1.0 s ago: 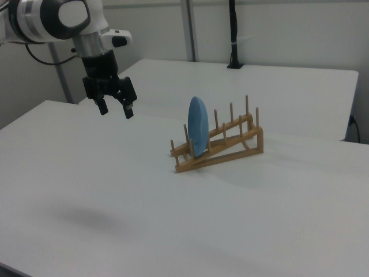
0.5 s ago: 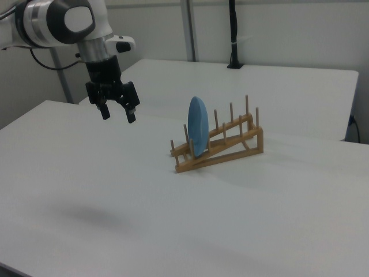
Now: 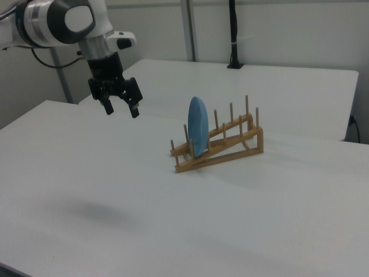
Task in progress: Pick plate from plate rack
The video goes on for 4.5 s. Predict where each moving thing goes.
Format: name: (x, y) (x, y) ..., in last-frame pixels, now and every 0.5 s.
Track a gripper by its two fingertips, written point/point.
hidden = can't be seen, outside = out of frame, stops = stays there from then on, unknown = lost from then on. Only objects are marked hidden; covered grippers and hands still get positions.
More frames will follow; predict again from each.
blue plate: (198, 126) (198, 126) (198, 126) (199, 125) (200, 120) (192, 114) (178, 107) (159, 121) (136, 152) (113, 184)
gripper: (137, 116)/(113, 113) (164, 105)/(142, 105) (202, 109)/(185, 110) (208, 115)/(201, 116) (207, 115)/(206, 115) (216, 104)/(215, 104) (204, 99)/(203, 99) (165, 128)/(164, 128) (142, 163)/(141, 163) (139, 189)/(136, 188)

